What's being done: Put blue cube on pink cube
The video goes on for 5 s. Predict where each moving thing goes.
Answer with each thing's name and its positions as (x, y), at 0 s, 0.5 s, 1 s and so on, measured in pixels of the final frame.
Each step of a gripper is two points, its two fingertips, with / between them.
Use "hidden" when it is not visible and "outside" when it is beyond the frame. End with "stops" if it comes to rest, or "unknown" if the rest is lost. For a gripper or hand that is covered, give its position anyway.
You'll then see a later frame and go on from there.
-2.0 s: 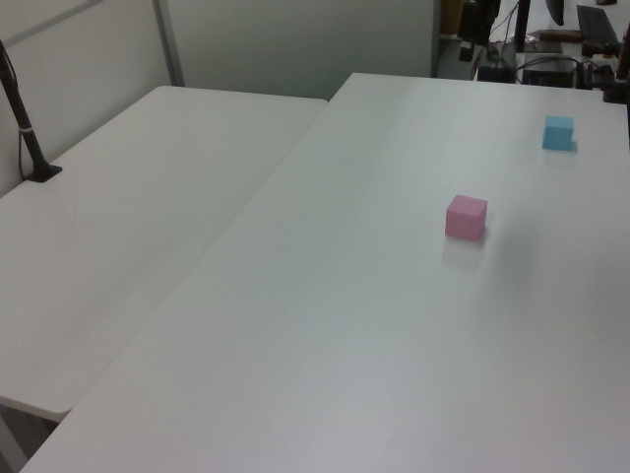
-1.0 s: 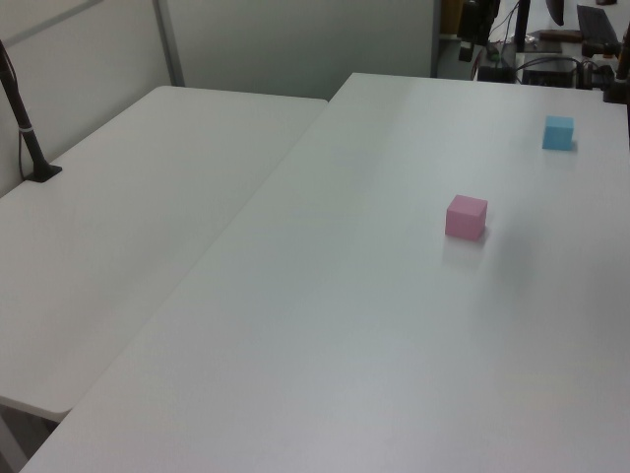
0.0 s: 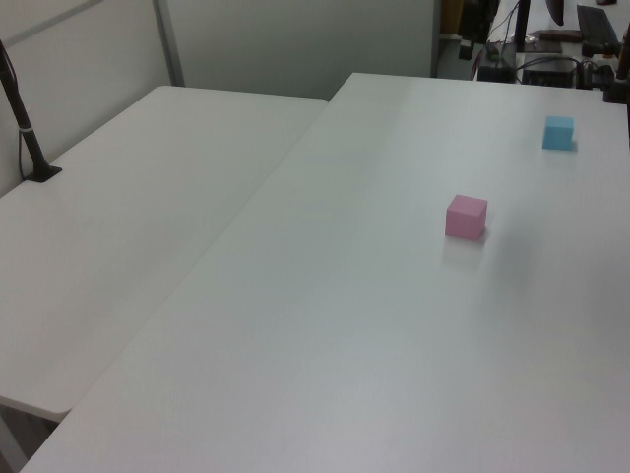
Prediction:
gripper: (480, 45)/(466, 60) (479, 45)/(467, 61) (480, 46)/(468, 61) (484, 48)/(473, 64) (510, 47)/(499, 66) (553, 40)/(547, 57) (561, 76)/(554, 93) (572, 85)/(566, 103) (567, 109)/(560, 127) (565, 114)/(558, 133) (557, 123)/(551, 134)

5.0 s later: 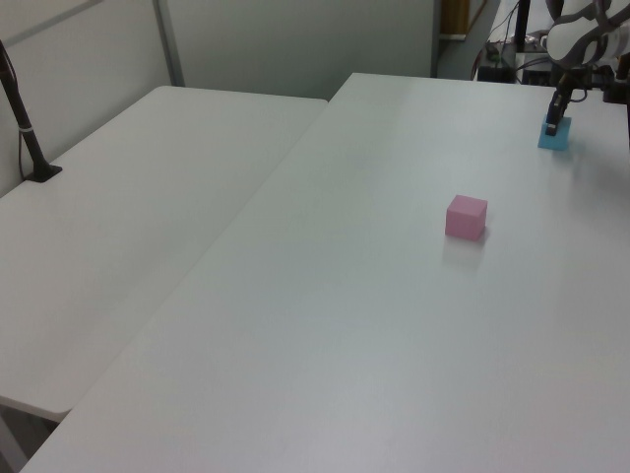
blue cube: (554, 133) (547, 117) (521, 78) (506, 53) (504, 53) (489, 100) (479, 146) (473, 169) (470, 182) (470, 188) (470, 190)
gripper: (557, 123)/(551, 134) (551, 109)/(546, 117) (526, 73)/(518, 78) (512, 48)/(502, 52) (508, 44)/(501, 51) (491, 92)/(483, 101) (483, 140)/(475, 150) (474, 162)/(466, 173) (473, 172)/(465, 184) (472, 177)/(464, 190) (477, 164)/(463, 188)

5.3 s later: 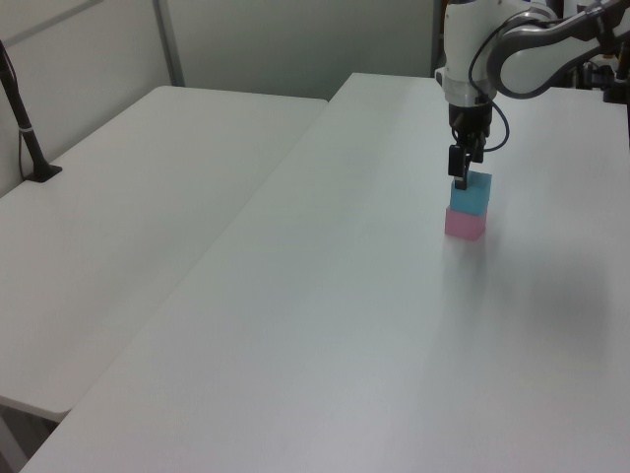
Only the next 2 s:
gripper: (477, 163)/(462, 188) (490, 107)/(470, 130) (503, 43)/(486, 64) (501, 38)/(494, 55) (500, 40)/(493, 56)

